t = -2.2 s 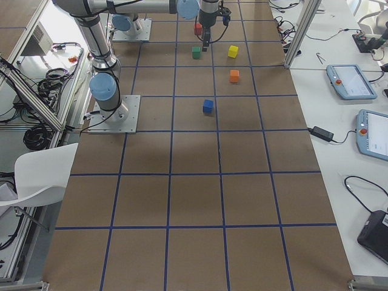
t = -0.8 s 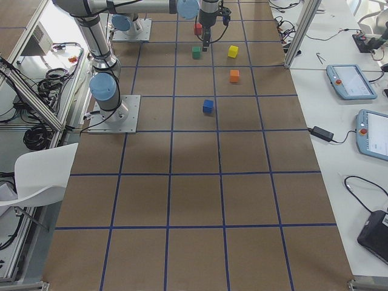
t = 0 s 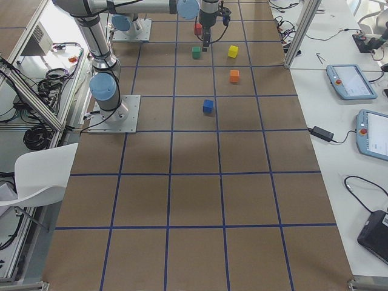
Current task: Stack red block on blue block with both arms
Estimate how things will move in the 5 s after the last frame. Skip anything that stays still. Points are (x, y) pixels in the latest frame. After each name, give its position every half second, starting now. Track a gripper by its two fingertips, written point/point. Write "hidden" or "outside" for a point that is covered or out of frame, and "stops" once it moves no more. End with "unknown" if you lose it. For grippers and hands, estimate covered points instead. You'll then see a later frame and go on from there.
robot's left gripper: outside/(208, 4) outside/(208, 4) outside/(208, 4) outside/(208, 4) outside/(207, 6) outside/(207, 7) (203, 7)/(205, 15) (202, 12)/(203, 20) (201, 17)/(201, 24) (200, 21)/(200, 28) (199, 23)/(199, 30)

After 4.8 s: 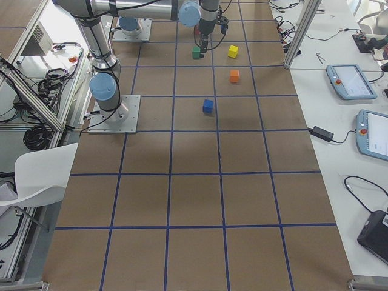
red block: (198, 29) (198, 29) (198, 29) hidden hidden hidden hidden (206, 57) (204, 60) (202, 63) (202, 64)
robot's left gripper: (199, 22)/(200, 29) (199, 25)/(199, 31) (200, 21)/(200, 26) (208, 13)/(207, 18) (213, 16)/(214, 20) (212, 28)/(212, 32) (208, 40)/(209, 45) (205, 50)/(205, 55) (205, 56)/(204, 61) (203, 58)/(202, 63) (206, 51)/(206, 59)

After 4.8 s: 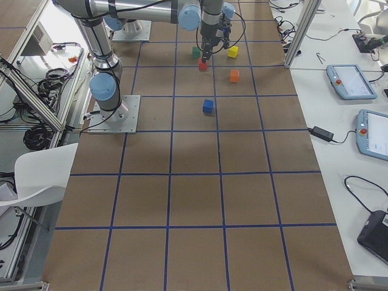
robot's left gripper: (204, 55)/(204, 62) (211, 41)/(211, 50) (217, 17)/(219, 25) outside/(217, 5) outside/(215, 1) stops
robot's right gripper: (203, 49)/(204, 61) (204, 48)/(204, 60) (205, 48)/(205, 60) (211, 51)/(210, 63) (213, 51)/(212, 62) (211, 52)/(210, 63) (209, 54)/(209, 64) (206, 54)/(207, 65) (206, 56)/(207, 66) (204, 57)/(205, 67) (202, 61)/(203, 67)

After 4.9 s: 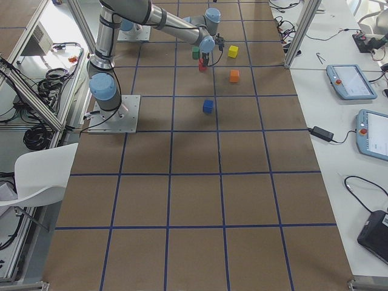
red block: (202, 64) (207, 63) (212, 62) (218, 70) (216, 80) (215, 89) (213, 95) (212, 97) (210, 100) stops
robot's right gripper: (203, 61)/(203, 68) (204, 60)/(204, 66) (212, 57)/(212, 63) (219, 66)/(219, 72) (220, 78)/(219, 84) (218, 86)/(216, 93) (217, 92)/(215, 99) (215, 94)/(213, 101) stops

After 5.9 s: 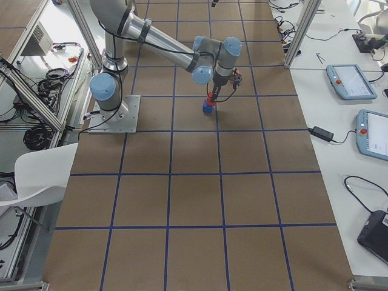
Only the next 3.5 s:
robot's left gripper: outside/(213, 7) outside/(213, 7) outside/(213, 7) outside/(214, 4) outside outside/(210, 0) stops
robot's right gripper: (214, 96)/(213, 102) (215, 92)/(212, 103) (216, 86)/(212, 98) (220, 66)/(218, 78) (217, 47)/(215, 59) (212, 42)/(211, 53) (208, 40)/(207, 52) (205, 40)/(202, 51)

